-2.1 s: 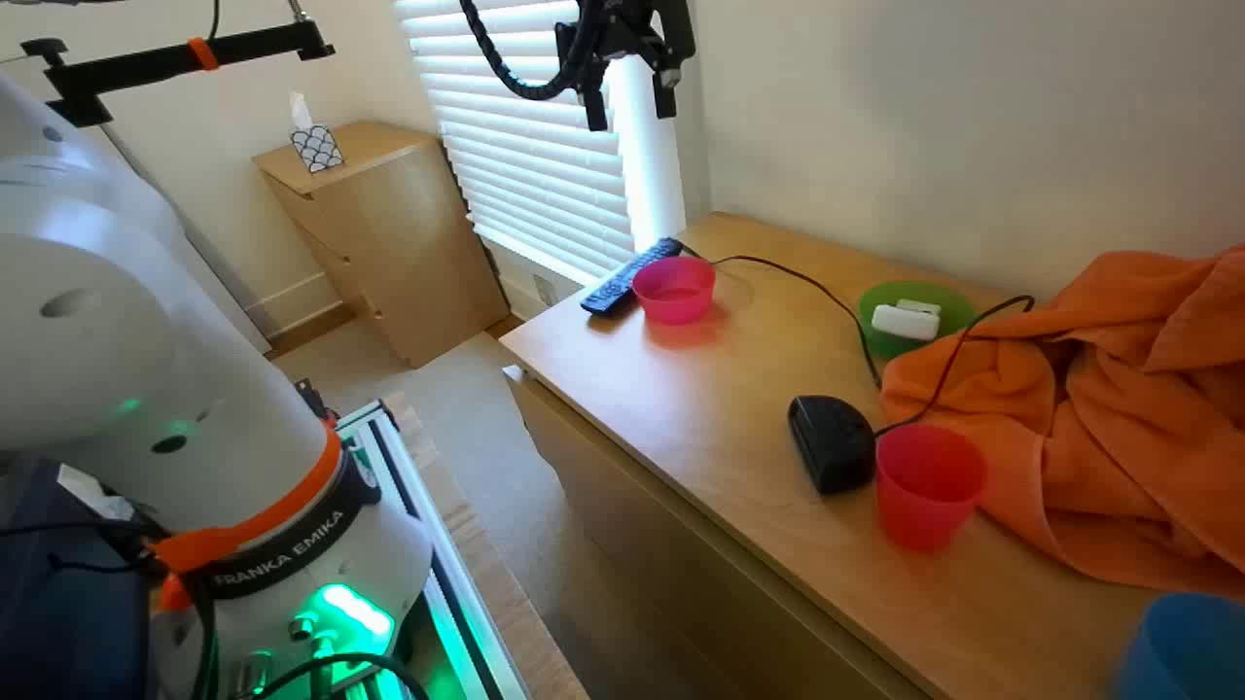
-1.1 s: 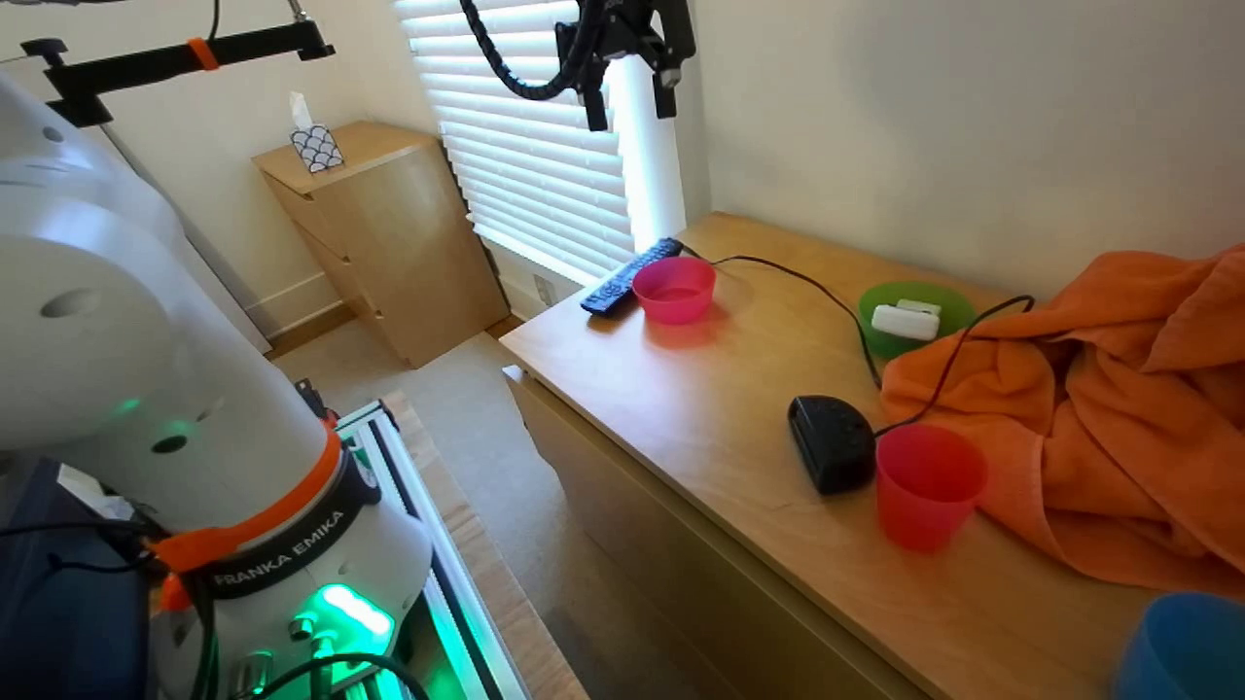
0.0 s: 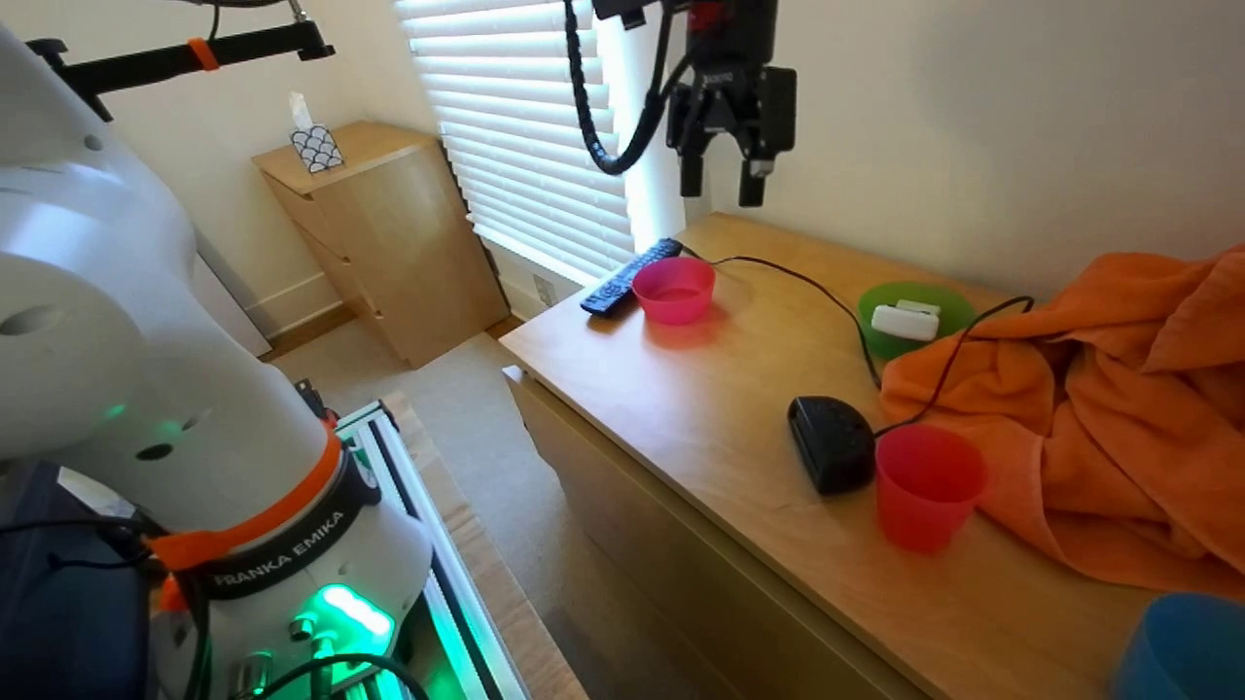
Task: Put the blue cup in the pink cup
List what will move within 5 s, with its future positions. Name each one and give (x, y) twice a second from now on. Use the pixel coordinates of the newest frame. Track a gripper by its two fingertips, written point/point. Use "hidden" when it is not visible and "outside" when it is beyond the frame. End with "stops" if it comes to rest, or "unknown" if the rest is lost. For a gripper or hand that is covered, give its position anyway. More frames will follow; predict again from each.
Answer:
blue cup: (1187, 669) (1187, 669) (1187, 669) (1187, 669) (1187, 669) (1187, 669) (1187, 669) (1187, 669) (1195, 667) (1212, 661) (1234, 610)
gripper: (751, 208)/(693, 200) (858, 265)/(799, 238) (856, 260)/(797, 234) (946, 327)/(853, 284) (1085, 431)/(960, 356) (1206, 473)/(1051, 394) outside/(1097, 476) (1179, 621)/(1048, 521) (1151, 636)/(1078, 576) (1181, 632)/(1173, 626) (1226, 566)/(1217, 560)

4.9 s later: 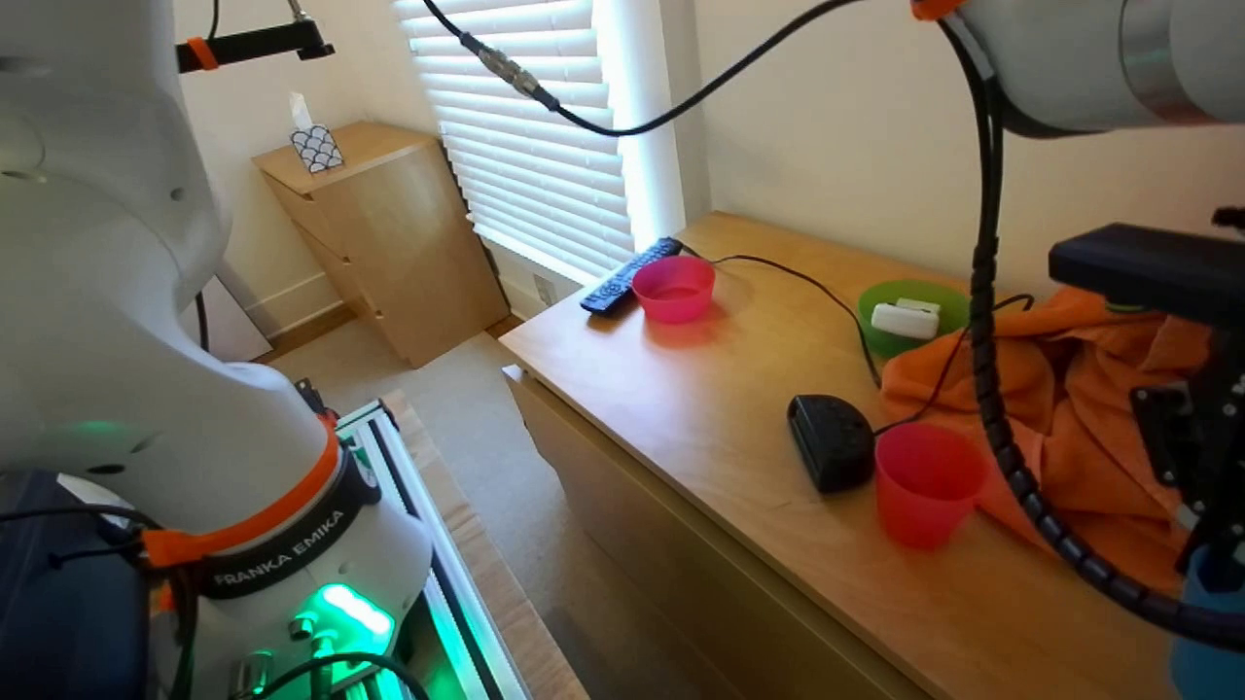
blue cup: (1235, 630) (1226, 482) (1037, 439) (939, 396) (934, 379) (948, 390) (960, 403) (965, 412) (956, 427) (937, 449) (917, 470)
gripper: (1208, 587)/(1199, 581) (1201, 418)/(1190, 414) (983, 401)/(975, 397) (889, 363)/(882, 360) (887, 352)/(881, 349) (900, 363)/(894, 360) (910, 375)/(905, 372) (917, 384)/(912, 382) (912, 386)/(907, 384) (904, 378)/(898, 376) (903, 386)/(871, 375)

